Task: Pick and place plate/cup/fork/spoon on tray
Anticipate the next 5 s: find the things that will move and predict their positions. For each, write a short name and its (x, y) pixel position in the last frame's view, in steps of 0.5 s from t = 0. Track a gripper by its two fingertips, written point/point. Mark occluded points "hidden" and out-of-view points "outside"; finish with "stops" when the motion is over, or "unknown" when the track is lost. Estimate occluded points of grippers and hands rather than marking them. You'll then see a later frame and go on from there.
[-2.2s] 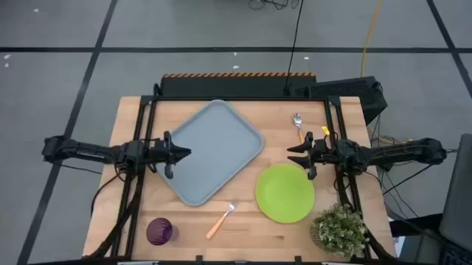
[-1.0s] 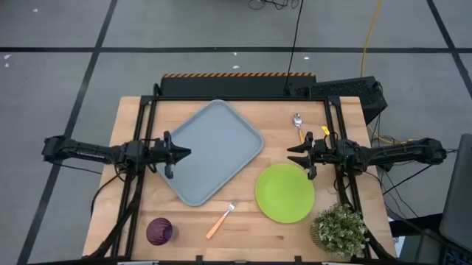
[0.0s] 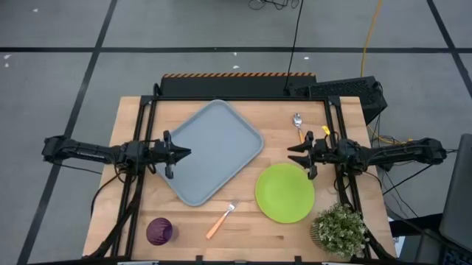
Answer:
robot's left gripper: (192, 151)/(192, 153) (190, 148)/(190, 149) (189, 149)/(189, 151) (194, 149)/(194, 151) (202, 150)/(201, 152) (199, 134)/(200, 136) (197, 123)/(198, 125) stops
robot's right gripper: (287, 157)/(287, 151) (291, 153)/(290, 147) (300, 145)/(298, 138) (283, 155)/(283, 149) (287, 145)/(286, 138) (257, 133)/(260, 126) (270, 144)/(272, 138) (280, 154)/(281, 147) (299, 166)/(302, 161) (300, 170)/(304, 167) (305, 179)/(308, 176)

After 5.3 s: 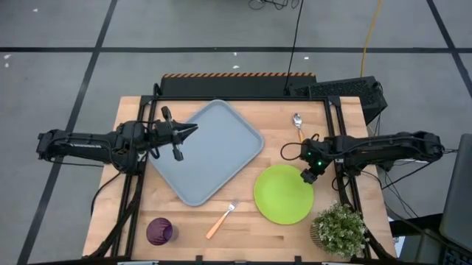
green plate: (283, 194) (283, 194) (284, 196) (275, 190) (265, 183) (255, 172) (243, 167) (227, 165) (216, 159) (208, 152) (210, 151)
robot's left gripper: (198, 125)/(198, 127) (198, 125)/(198, 127) (198, 125)/(198, 127) (198, 125)/(198, 127) (198, 125)/(198, 127) (197, 124)/(198, 126) (197, 123)/(198, 125) (197, 123)/(197, 125) (191, 127)/(192, 129) (192, 130)/(193, 132) (188, 131)/(189, 133)
robot's right gripper: (304, 182)/(307, 179) (304, 182)/(307, 179) (304, 181)/(305, 180) (301, 180)/(301, 180) (289, 176)/(289, 176) (279, 161)/(279, 161) (268, 156)/(268, 156) (251, 152)/(251, 152) (238, 142)/(238, 142) (229, 137)/(229, 137) (230, 137)/(230, 137)

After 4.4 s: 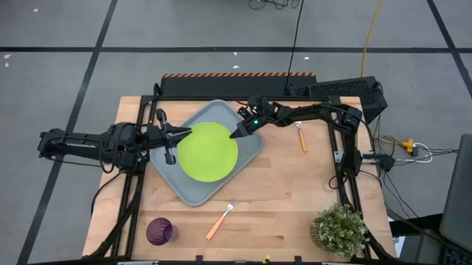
green plate: (207, 152) (209, 152) (210, 149) (211, 149) (212, 148) (209, 149) (207, 150) (207, 150) (209, 151) (215, 152) (221, 155)
grey tray: (207, 152) (207, 152) (207, 152) (209, 152) (210, 151) (210, 151) (210, 151) (210, 151) (212, 152) (217, 154) (223, 156)
robot's left gripper: (192, 129)/(193, 131) (189, 131)/(190, 133) (186, 135)/(186, 137) (183, 137)/(183, 139) stops
robot's right gripper: (230, 137)/(230, 137) (230, 137)/(230, 137) (230, 135)/(230, 135) (232, 133)/(232, 133) (230, 134)/(234, 134) (226, 135)/(230, 133) (242, 124)/(246, 118) (256, 131)/(260, 125) (262, 138)/(265, 132) (274, 150)/(278, 143) (278, 156)/(282, 148)

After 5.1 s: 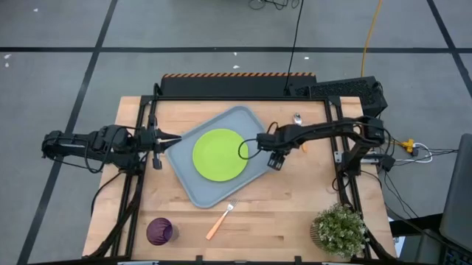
grey tray: (223, 156) (226, 159) (229, 162) stops
robot's left gripper: (182, 138)/(183, 140) (182, 137)/(183, 139) (182, 137)/(183, 139) (182, 137)/(182, 139) (178, 123)/(179, 125) (180, 122)/(181, 124) (180, 132)/(181, 133) (174, 159)/(175, 160) (169, 177)/(170, 178) (170, 164)/(171, 166) (170, 159)/(171, 160)
robot's right gripper: (279, 155)/(282, 146) (273, 156)/(273, 147) (277, 173)/(277, 164) (272, 179)/(273, 169) (279, 155)/(285, 148) (275, 152)/(281, 146) (276, 149)/(281, 142) (274, 134)/(278, 127) (273, 134)/(277, 126) (272, 135)/(276, 127) (285, 149)/(290, 142)

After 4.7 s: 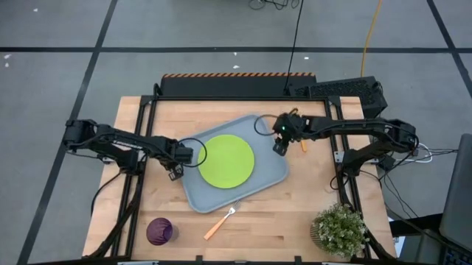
green plate: (226, 161) (226, 163) (227, 163) (230, 162) (231, 161) (230, 160) (230, 160) (231, 160) (233, 161) (236, 163) (237, 163)
robot's left gripper: (170, 161)/(171, 162) (172, 159)/(173, 160) (173, 154)/(174, 155) (181, 146)/(182, 148) (194, 147)/(195, 149) (193, 153)/(194, 155) (177, 145)/(178, 147) (176, 156)/(177, 157) (182, 162)/(183, 164) (186, 167)/(187, 169) (181, 158)/(182, 160)
robot's right gripper: (275, 141)/(280, 133) (283, 153)/(288, 146) (284, 164)/(288, 157) (286, 172)/(290, 165) (287, 174)/(292, 167) (294, 170)/(299, 163) (290, 167)/(294, 159) (280, 158)/(284, 151) (282, 153)/(286, 146) (284, 150)/(288, 143) (296, 139)/(302, 134)

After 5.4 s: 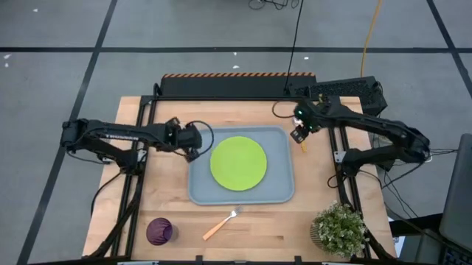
spoon with orange handle: (300, 132) (300, 132) (300, 132) (301, 133) (298, 136) (286, 149) (275, 163) (274, 167) (270, 166) stops
robot's left gripper: (191, 135)/(192, 136) (206, 114)/(207, 116) (207, 116)/(208, 118) (204, 116)/(205, 118) (202, 119)/(202, 121) (195, 109)/(196, 111) (194, 101)/(195, 102) (196, 100)/(197, 101) (196, 101)/(197, 103) (197, 103)/(198, 105) (209, 132)/(209, 134)
robot's right gripper: (300, 131)/(306, 125) (301, 133)/(308, 128) (301, 137)/(308, 133) (305, 141)/(306, 141) (309, 144)/(311, 144) (282, 156)/(284, 156) (276, 170)/(278, 169) (273, 172)/(275, 172) (265, 169)/(273, 169) (266, 166)/(273, 163) (258, 147)/(259, 139)

